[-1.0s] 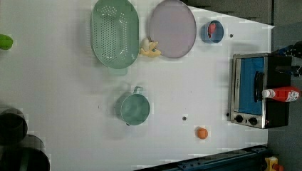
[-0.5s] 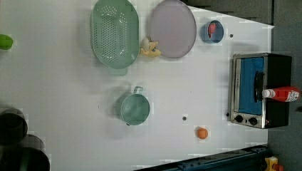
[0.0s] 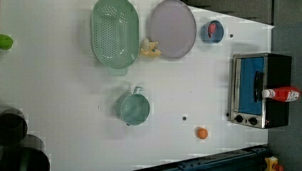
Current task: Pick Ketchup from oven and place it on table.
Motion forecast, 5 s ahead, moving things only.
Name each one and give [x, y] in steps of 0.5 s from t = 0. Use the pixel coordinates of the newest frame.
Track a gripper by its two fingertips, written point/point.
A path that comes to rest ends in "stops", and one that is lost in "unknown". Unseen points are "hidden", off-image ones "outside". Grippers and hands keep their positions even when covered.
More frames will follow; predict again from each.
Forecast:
red ketchup bottle: [283, 94] [283, 94] [283, 94] [283, 96] [284, 95] [286, 91] [289, 88] hidden hidden [222, 87] [197, 93]
black robot gripper: outside outside [299, 85]/[298, 107] [290, 87]/[289, 107] [286, 86]/[285, 105] [289, 84]/[286, 101] [293, 81]/[287, 97] outside outside [217, 77]/[229, 92] [194, 84]/[204, 97]

